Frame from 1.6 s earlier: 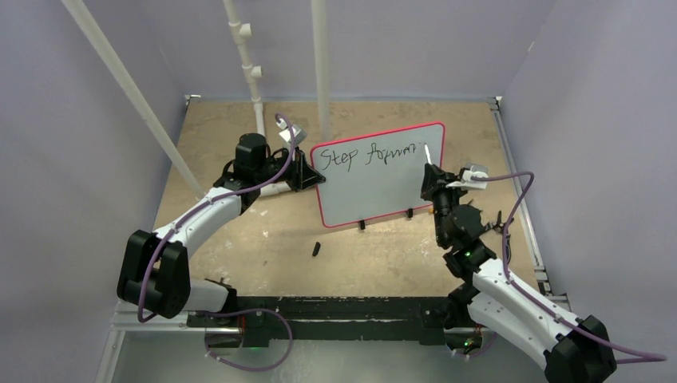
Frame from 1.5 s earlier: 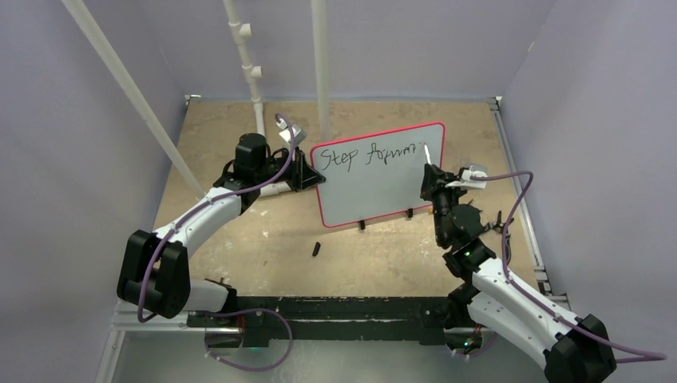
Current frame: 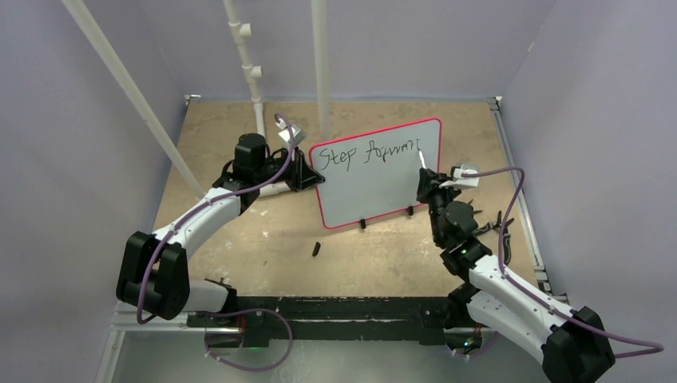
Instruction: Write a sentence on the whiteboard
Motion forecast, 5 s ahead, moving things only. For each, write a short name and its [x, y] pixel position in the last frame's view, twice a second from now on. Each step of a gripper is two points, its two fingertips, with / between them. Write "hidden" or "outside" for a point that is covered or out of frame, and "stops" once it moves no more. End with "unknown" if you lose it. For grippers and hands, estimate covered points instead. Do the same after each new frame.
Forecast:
white marker pen: [424, 164] [425, 157] [425, 150] [426, 152] [428, 159] [426, 164] [423, 168] [396, 180] [371, 195] [355, 203] [349, 203]
robot's right gripper: [424, 167]/[426, 168] [425, 160]/[427, 160] [425, 151]/[427, 151] [424, 160]/[426, 160] [428, 163]/[430, 164] [438, 163]/[439, 164] [428, 172]/[430, 171] [400, 181]/[401, 181] [369, 203]/[370, 202] [357, 207]/[358, 206] [349, 202]/[350, 201]

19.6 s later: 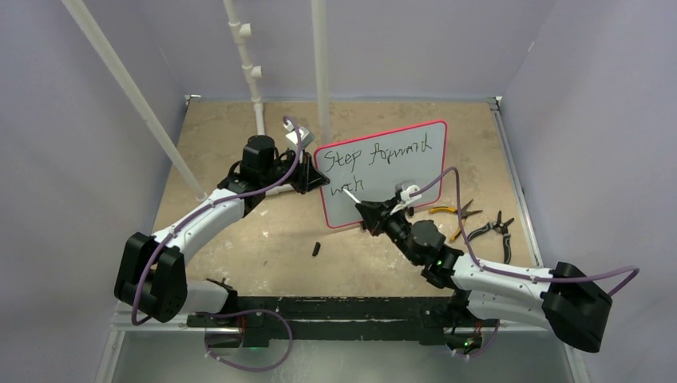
white marker pen: [355, 200] [355, 194] [354, 194] [362, 191] [371, 188] [395, 180] [391, 183] [388, 187] stops
robot's right gripper: [358, 202]/[360, 201] [357, 196]/[359, 195] [357, 196]/[358, 195] [356, 196]/[358, 195] [365, 195]/[366, 195] [398, 182]/[399, 181] [392, 186]/[394, 185] [390, 193]/[392, 192] [388, 199]/[389, 199] [391, 195]/[393, 195] [391, 193]/[392, 193]

